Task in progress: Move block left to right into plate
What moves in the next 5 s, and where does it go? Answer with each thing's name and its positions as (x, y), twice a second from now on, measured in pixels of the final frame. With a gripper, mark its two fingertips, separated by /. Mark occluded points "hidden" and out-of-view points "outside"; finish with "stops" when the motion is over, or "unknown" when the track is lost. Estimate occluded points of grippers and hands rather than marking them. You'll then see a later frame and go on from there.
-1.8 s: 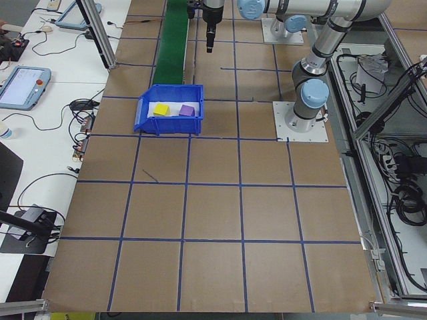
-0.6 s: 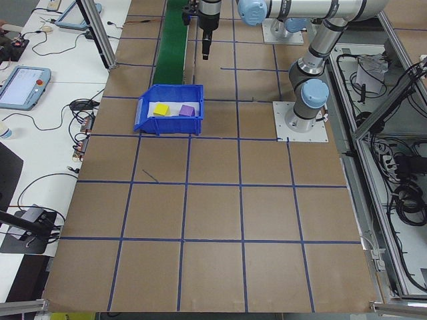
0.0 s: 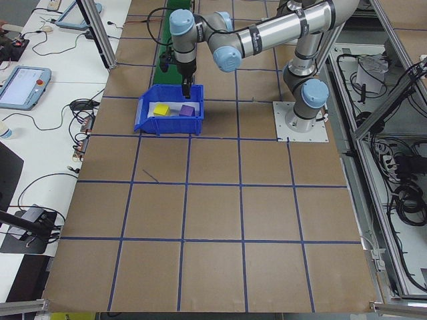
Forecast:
purple block: (187, 112) (187, 112) (187, 112) (187, 112) (187, 112) (187, 112) (183, 101) (173, 75) (172, 67) stops
robot's left gripper: (188, 98)/(191, 83) (183, 108)/(186, 93) (180, 106)/(185, 92) (176, 109)/(183, 96) (179, 116)/(185, 102) (185, 119)/(187, 114) (179, 109)/(181, 104) (169, 73)/(172, 69) (172, 62)/(174, 58) (170, 68)/(176, 57) (167, 66)/(174, 55)

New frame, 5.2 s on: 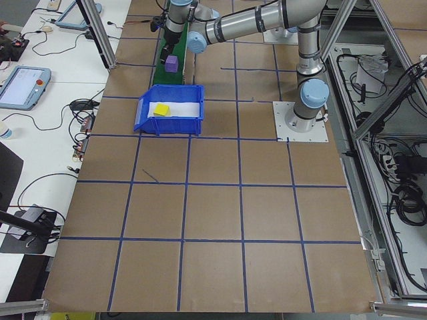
purple block: (171, 64) (172, 60) (172, 56) (173, 52) (173, 48) (173, 45) (174, 42) (174, 39) hidden hidden hidden
yellow block: (161, 111) (161, 111) (161, 111) (161, 111) (162, 105) (162, 90) (162, 76) (164, 67) (168, 72) stops
robot's left gripper: (165, 65)/(172, 55) (153, 79)/(160, 69) (152, 105)/(162, 94) (156, 113)/(166, 102) (156, 115)/(165, 106) (159, 117)/(163, 111) (155, 94)/(160, 88) (162, 66)/(167, 62) (167, 75)/(172, 69) (163, 77)/(173, 66) (161, 74)/(172, 64)
robot's right gripper: outside outside outside outside outside outside outside outside outside outside (190, 1)/(191, 4)

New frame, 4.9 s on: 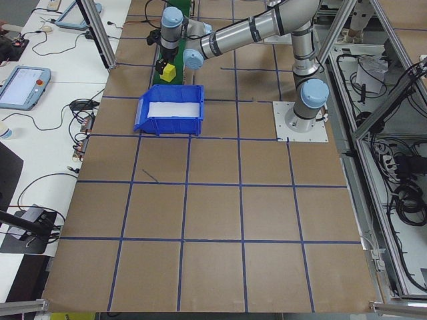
purple block: hidden hidden hidden (177, 19) (177, 16) (178, 14) (179, 11) (179, 8) hidden hidden hidden
yellow block: (167, 73) (168, 69) (169, 65) (169, 61) (170, 57) (170, 52) (171, 48) (172, 45) (172, 42) (173, 38) (173, 35)
robot's left gripper: (161, 75)/(171, 64) (172, 66)/(181, 55) (200, 53)/(203, 40) (204, 55)/(207, 42) (210, 60)/(213, 48) (213, 56)/(216, 43) (212, 53)/(215, 40) (211, 52)/(214, 40) (207, 52)/(209, 39) (205, 53)/(207, 40) (203, 48)/(205, 35)
robot's right gripper: outside/(189, 1) (190, 5)/(191, 8) (178, 2)/(180, 4) (175, 2)/(178, 3) (172, 8)/(176, 9) (174, 13)/(178, 13) (178, 18)/(180, 17) (179, 11)/(181, 9) outside outside outside

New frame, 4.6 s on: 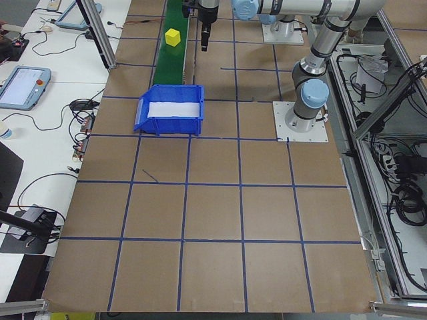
yellow block: (173, 37) (173, 34) (174, 31) (174, 27) (175, 24) (175, 21) (175, 18) (175, 15) hidden hidden hidden
robot's left gripper: (204, 51)/(206, 38) (203, 48)/(205, 35) (204, 49)/(206, 36) (204, 49)/(206, 35) (204, 47)/(206, 34) (205, 46)/(207, 33) (205, 47)/(207, 33) (205, 43)/(207, 28) stops
robot's right gripper: outside outside outside outside outside (180, 3)/outside (174, 9)/(180, 7) (171, 18)/(178, 16) (173, 23)/(175, 22) (182, 4)/(184, 3) outside

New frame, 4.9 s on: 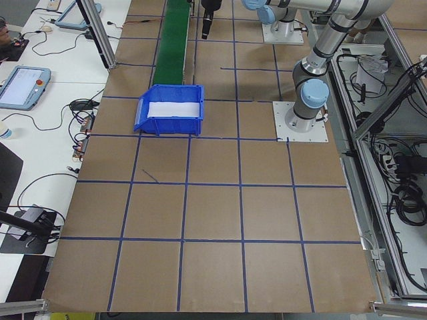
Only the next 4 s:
robot's left gripper: (205, 39)/(207, 25) (204, 40)/(207, 26) (203, 41)/(207, 27) (202, 41)/(206, 27) (206, 41)/(210, 30) (211, 47)/(216, 36) stops

